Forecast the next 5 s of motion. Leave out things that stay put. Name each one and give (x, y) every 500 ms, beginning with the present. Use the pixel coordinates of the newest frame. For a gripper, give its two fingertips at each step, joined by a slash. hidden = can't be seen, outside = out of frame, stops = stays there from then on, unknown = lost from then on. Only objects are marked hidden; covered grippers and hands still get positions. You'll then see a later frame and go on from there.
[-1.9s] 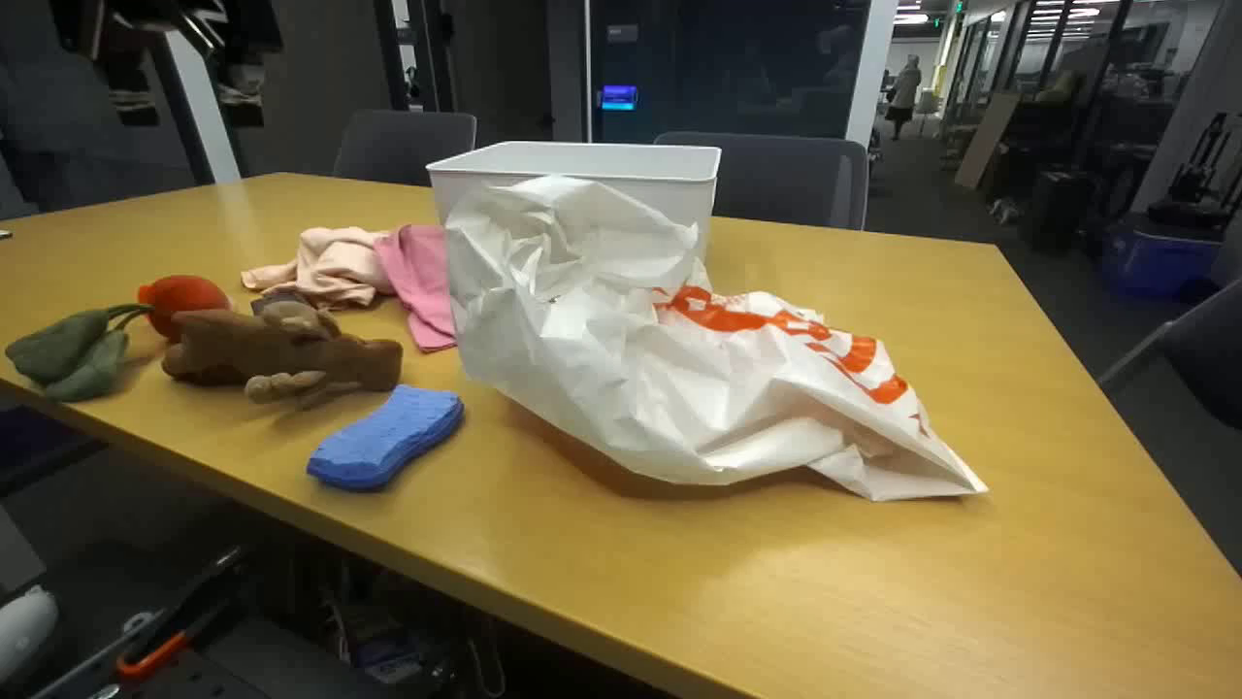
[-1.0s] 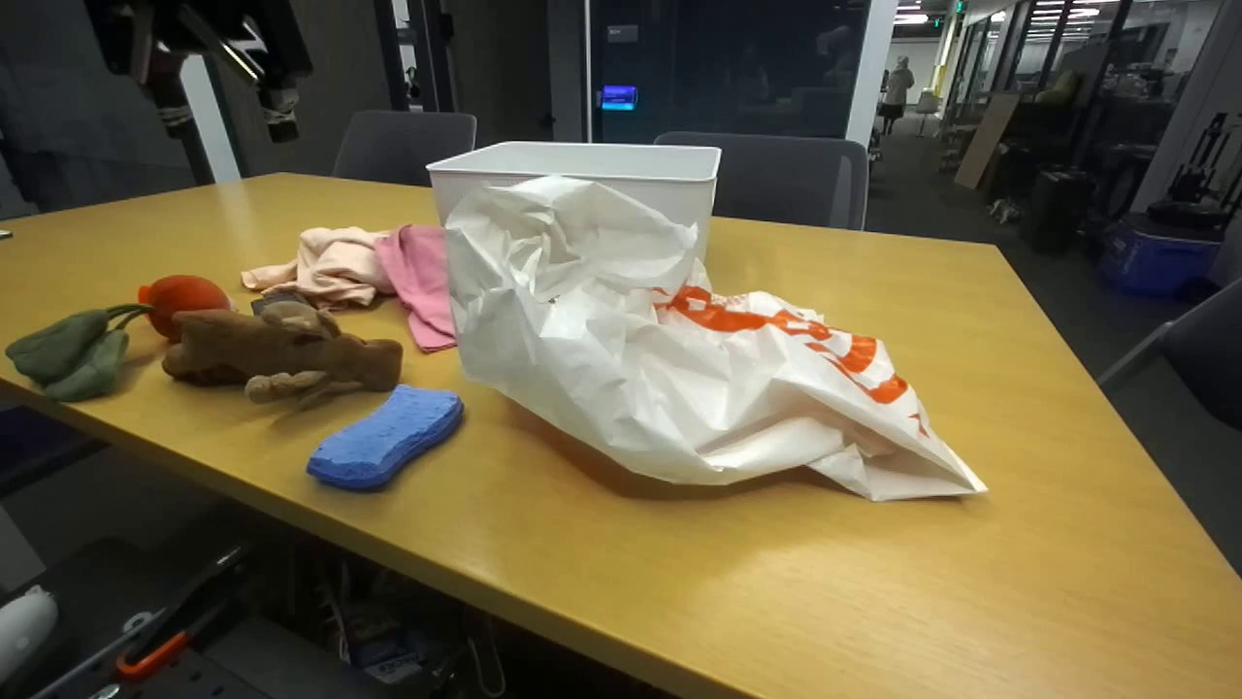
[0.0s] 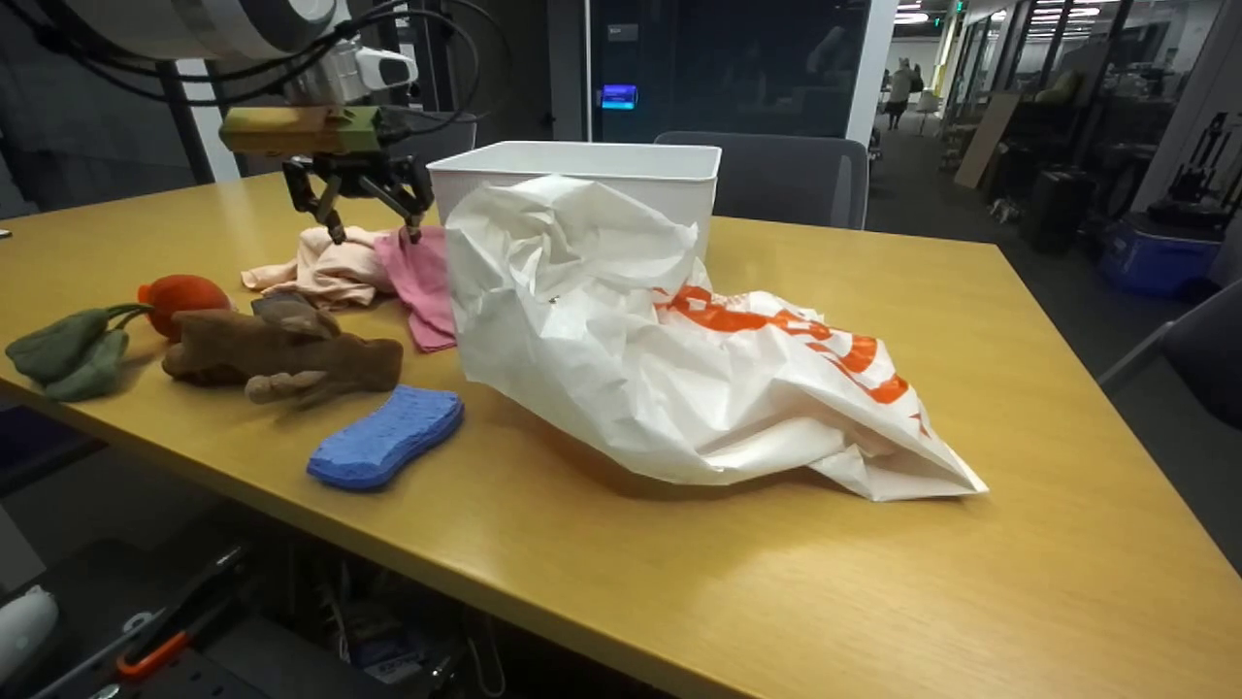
pink cloth: (427, 284) (431, 285) (431, 284) (422, 289) (387, 182) (361, 63) (451, 51) (514, 91) (524, 128) (507, 148) (497, 159)
gripper: (415, 242)/(345, 244) (455, 263)/(394, 270) (434, 260)/(409, 262) (416, 255)/(412, 255) (383, 139)/(378, 140) outside outside (570, 53)/(566, 59) (551, 29)/(518, 61) (514, 10)/(460, 50) (563, 79)/(508, 113)

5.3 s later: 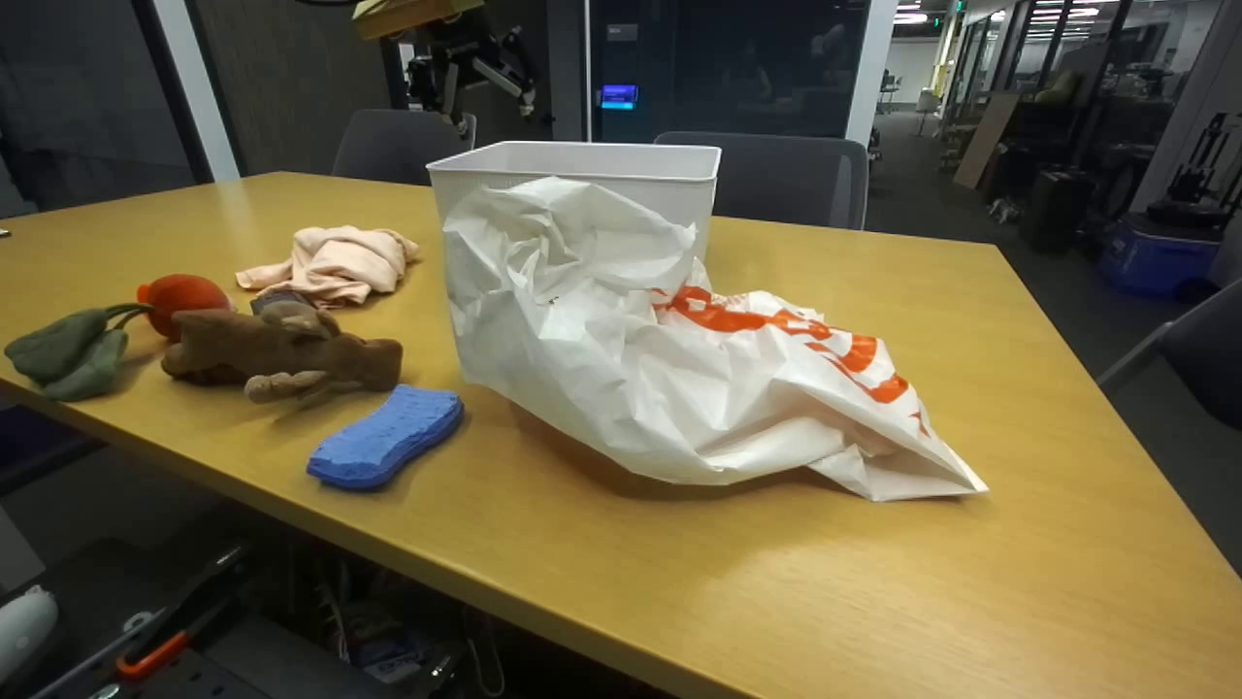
peach cloth: (334, 268) (334, 268) (334, 268) (334, 268) (334, 268) (333, 255) (328, 182) (432, 58) (543, 84) (572, 156) (578, 196)
gripper: (532, 123)/(472, 139) (397, 150)/(326, 146) (321, 209)/(244, 209) (361, 251)/(292, 263) (367, 257)/(325, 264) (363, 255)/(356, 256) (334, 119)/(327, 120) outside outside (572, 71)/(549, 88) (553, 58)/(497, 88)

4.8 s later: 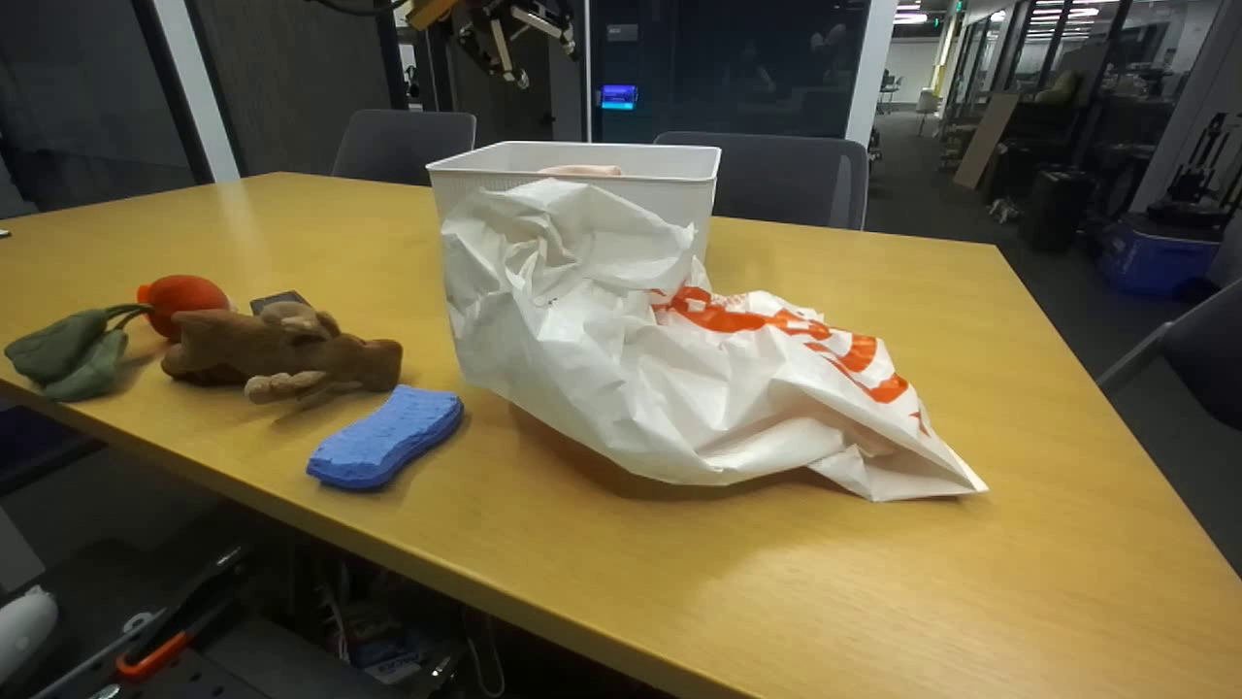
red plush radish with green leaves: (118, 336) (118, 336) (118, 336) (118, 336) (118, 336) (118, 336) (118, 336) (122, 339) (141, 332) (180, 290) (263, 208)
gripper: (576, 58)/(535, 87) (463, 59)/(395, 77) (315, 124)/(225, 127) (255, 206)/(155, 209) (200, 252)/(90, 254) (200, 267)/(89, 269) (213, 292)/(107, 295) (218, 310)/(118, 321) (223, 317)/(178, 323) (226, 287)/(206, 287) (293, 182)/(274, 181)

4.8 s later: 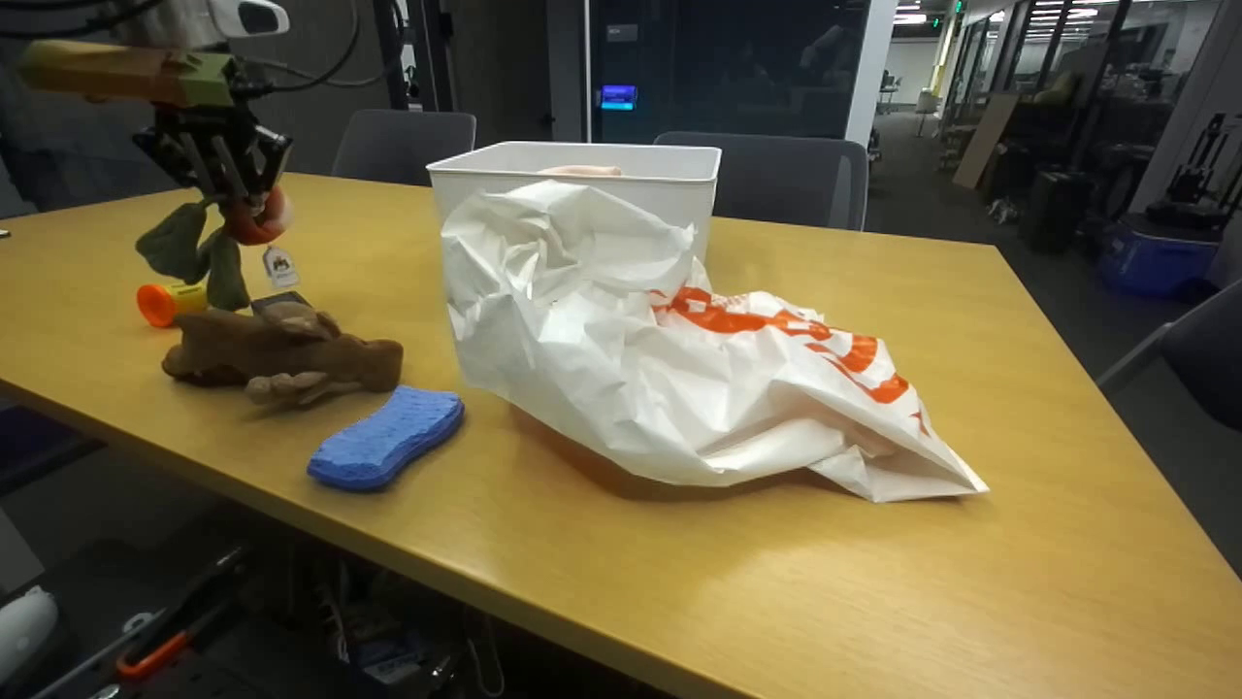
red plush radish with green leaves: (217, 235) (332, 167) (441, 172) (504, 253) (541, 357) (565, 392) (563, 394) hidden hidden hidden hidden
brown plush moose: (281, 353) (281, 353) (281, 353) (281, 353) (281, 353) (281, 353) (281, 353) (281, 353) (280, 356) (284, 356) (311, 353)
white plastic bag with orange print: (679, 353) (679, 353) (679, 353) (679, 355) (700, 365) (718, 369) stops
gripper: (259, 221)/(240, 221) (364, 142)/(346, 142) (501, 159)/(484, 160) (529, 239)/(516, 245) (610, 342)/(598, 348) (654, 383)/(621, 393) (594, 312)/(545, 321) (436, 270)/(386, 258) (233, 307)/(165, 286) (220, 357)/(134, 351) (292, 371)/(239, 377)

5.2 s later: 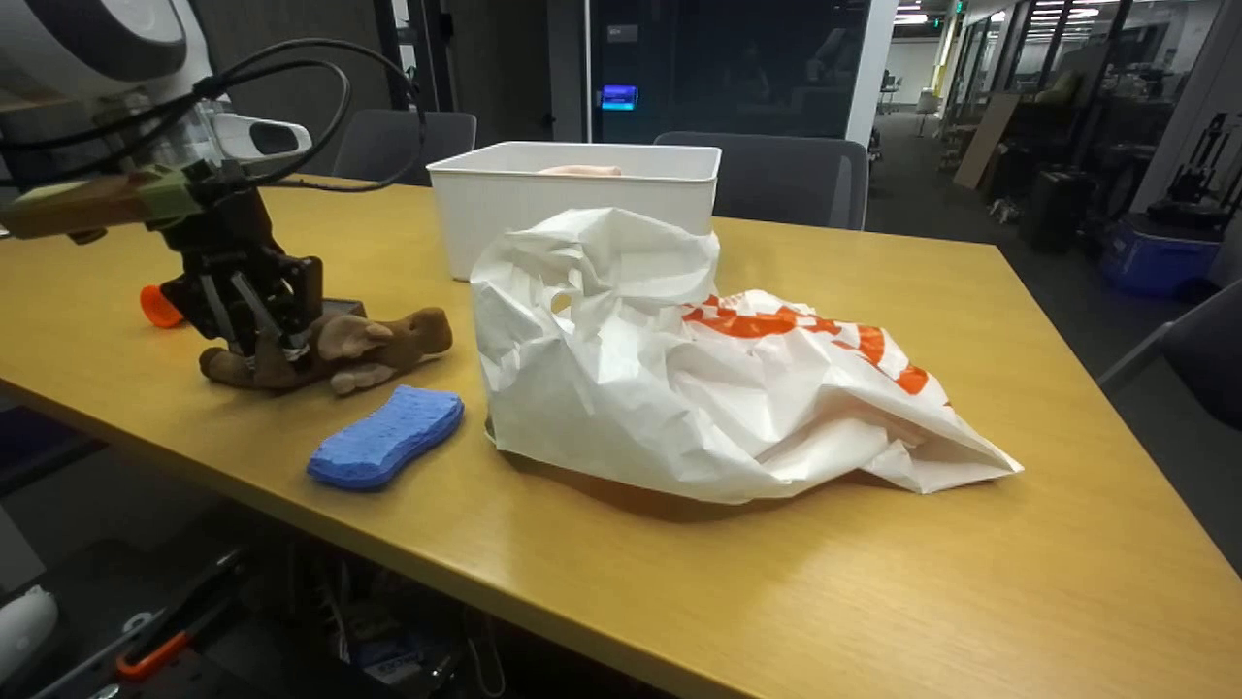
brown plush moose: (326, 351) (370, 303) (401, 220) (440, 223) (500, 253) (556, 309) (604, 328) (623, 339) stops
white plastic bag with orange print: (710, 369) (710, 369) (710, 369) (710, 369) (708, 371) (722, 377) (785, 397) (802, 402) stops
gripper: (302, 368)/(268, 372) (341, 318)/(328, 319) (368, 222)/(357, 224) (420, 233)/(411, 232) (486, 262)/(480, 255) (545, 312)/(541, 303) (597, 318)/(594, 309) (566, 331)/(557, 303) (546, 329)/(535, 285) (454, 281)/(427, 243) (282, 265)/(236, 237)

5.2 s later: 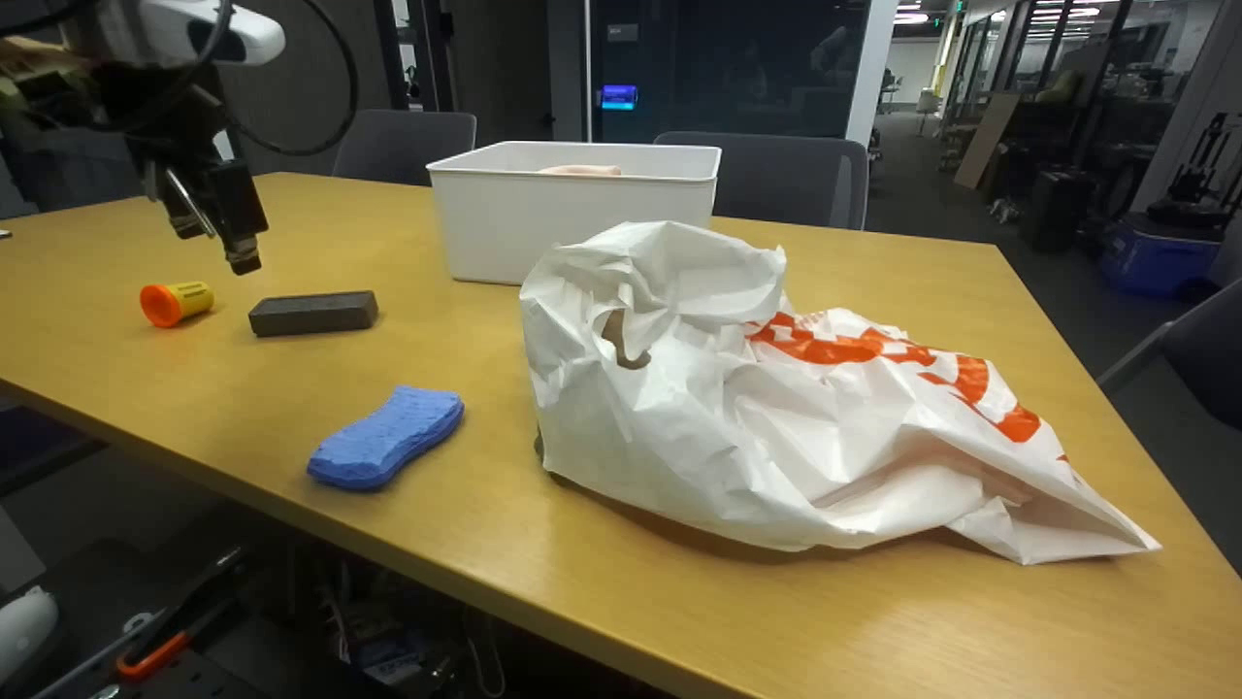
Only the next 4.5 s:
dark gray rectangular block: (312, 313) (312, 313) (312, 313) (312, 313) (311, 314) (369, 288) (448, 264) (531, 250) (592, 231) (640, 200)
gripper: (249, 270)/(196, 239) (291, 285)/(250, 251) (326, 309)/(300, 281) (334, 323)/(318, 298) (333, 332)/(323, 315) (376, 317)/(367, 302) (467, 277)/(461, 261) (566, 276)/(562, 259) (610, 245)/(605, 231) (656, 214)/(652, 214)

